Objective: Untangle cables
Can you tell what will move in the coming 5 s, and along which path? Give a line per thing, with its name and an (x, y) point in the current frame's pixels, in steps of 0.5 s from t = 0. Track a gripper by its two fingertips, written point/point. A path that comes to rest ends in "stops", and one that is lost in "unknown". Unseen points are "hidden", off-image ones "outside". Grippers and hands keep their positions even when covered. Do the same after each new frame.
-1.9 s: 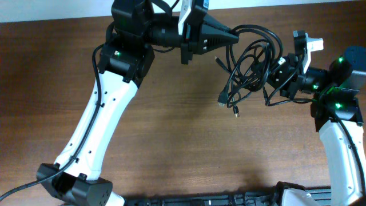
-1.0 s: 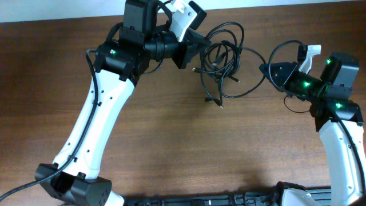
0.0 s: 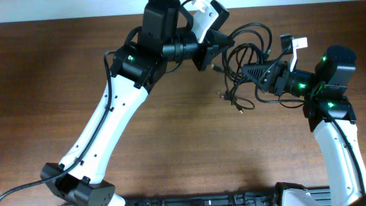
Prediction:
tangled black cables: (244, 64) (234, 65) (220, 79) (212, 83) (206, 79) (202, 68) (208, 64) (204, 58) (199, 53) (192, 50) (193, 46)
robot's left gripper: (233, 43)/(233, 43) (204, 30)/(229, 50) (219, 46)/(225, 85) (215, 66)/(215, 66) (195, 50)/(195, 50) (195, 45)/(195, 45) (204, 39)/(204, 39) (188, 36)/(188, 36) (184, 32)/(184, 32) (178, 26)/(178, 26) (178, 18)/(179, 19)
robot's right gripper: (243, 69)/(243, 67) (242, 72)/(242, 71) (230, 85)/(230, 85) (219, 90)/(219, 90) (217, 78)/(223, 67) (218, 74)/(223, 65) (219, 77)/(221, 69) (220, 73)/(220, 72) (218, 77)/(222, 69) (219, 70)/(228, 69) (219, 74)/(221, 62)

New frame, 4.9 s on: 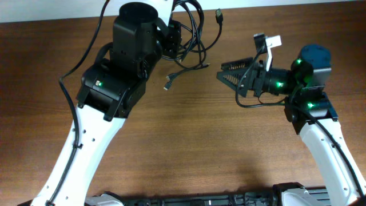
tangled black cables: (189, 41) (212, 66) (214, 64) (213, 71) (213, 72) (210, 77) (220, 72) (220, 68) (220, 65) (222, 67) (226, 74)
robot's left gripper: (169, 15)/(169, 15) (202, 40)/(203, 40) (207, 35)/(207, 35) (206, 42)/(207, 43) (177, 16)/(208, 49) (185, 47)/(185, 47) (172, 46)/(192, 67) (187, 56)/(187, 56) (169, 40)/(169, 40) (166, 38)/(166, 38) (128, 47)/(151, 21)
robot's right gripper: (218, 75)/(222, 67) (220, 61)/(228, 57) (221, 67)/(231, 64) (228, 58)/(228, 56) (227, 60)/(227, 60) (227, 65)/(227, 65) (237, 59)/(237, 59) (239, 61)/(239, 61) (249, 57)/(249, 57) (249, 58)/(249, 58) (249, 61)/(249, 61)

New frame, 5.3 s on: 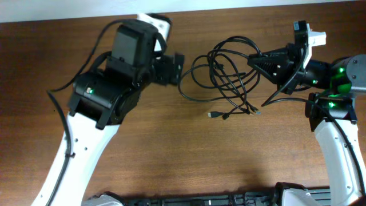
tangled black cables: (226, 76) (228, 74) (231, 73) (237, 70) (239, 70) (236, 66) (237, 66) (240, 74) (234, 80) (234, 82) (218, 69)
robot's left gripper: (142, 47)/(179, 56) (167, 58)/(193, 77) (167, 56)/(168, 56) (161, 59)/(190, 78) (180, 67)/(202, 90) (186, 67)/(186, 67) (146, 60)/(178, 53) (196, 42)/(219, 63) (218, 35)/(236, 63) (229, 46)/(229, 46) (207, 38)/(207, 38)
robot's right gripper: (249, 60)/(249, 60) (254, 56)/(254, 56) (254, 56)/(254, 56) (260, 51)/(260, 51) (261, 50)/(261, 50) (261, 49)/(261, 49) (261, 49)/(261, 49) (261, 50)/(261, 50) (249, 55)/(249, 55) (248, 55)/(248, 55) (245, 56)/(243, 44)

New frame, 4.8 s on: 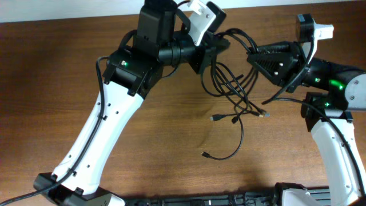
tangled black cables: (233, 83) (220, 64) (234, 64) (225, 60) (219, 60) (233, 62) (225, 57) (217, 53) (214, 46) (221, 35) (228, 23)
robot's left gripper: (227, 43)/(227, 43) (197, 32)/(197, 32) (233, 47)/(233, 47) (231, 59)/(231, 59) (194, 39)/(194, 39) (248, 55)/(248, 55) (251, 63)/(251, 63) (217, 61)/(217, 61) (206, 34)/(206, 34) (211, 7)/(211, 7) outside
robot's right gripper: (248, 58)/(248, 52) (243, 53)/(241, 43) (240, 48)/(240, 47) (239, 46)/(245, 50) (240, 54)/(241, 41) (241, 55)/(241, 42) (259, 42)/(259, 46) (263, 41)/(263, 48) (251, 48)/(251, 43) (251, 53)/(251, 51) (251, 51)/(254, 53)

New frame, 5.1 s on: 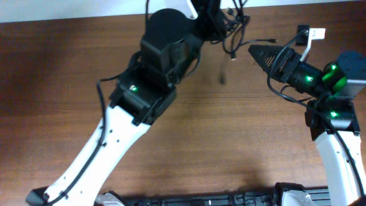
tangled black cables: (230, 20) (248, 23) (251, 24) (248, 26) (225, 26) (210, 26) (228, 28) (246, 30) (255, 31) (253, 32) (262, 35)
robot's left gripper: outside (261, 2)/(261, 2) outside outside outside outside outside outside outside outside outside
robot's right gripper: (250, 49)/(252, 53) (251, 42)/(255, 53) (251, 54)/(257, 68) (252, 60)/(260, 75) (255, 65)/(265, 81) (245, 52)/(251, 56) (243, 58)/(246, 53) (246, 55)/(253, 62) (245, 52)/(251, 56) (243, 57)/(247, 60) (244, 60)/(252, 71)

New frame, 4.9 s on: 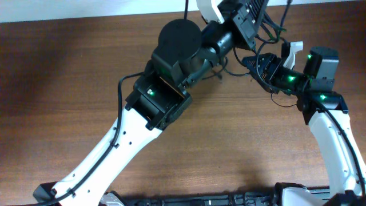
tangled black cables: (260, 34) (265, 36) (250, 42) (242, 51) (243, 51) (233, 47) (205, 77) (181, 110) (188, 114) (194, 118) (197, 120)
robot's left gripper: outside outside outside outside outside outside (189, 24)/(189, 24) (172, 61)/(203, 75) (145, 52)/(179, 62) (117, 58)/(152, 60) (118, 59)/(153, 61)
robot's right gripper: (244, 60)/(250, 71) (255, 68)/(265, 82) (247, 58)/(254, 69) (238, 57)/(241, 61) (241, 69)/(241, 69) (268, 81)/(269, 81) (266, 73)/(274, 89) (266, 73)/(274, 89) (260, 74)/(269, 86) (220, 90)/(231, 94) (221, 110)/(235, 115)

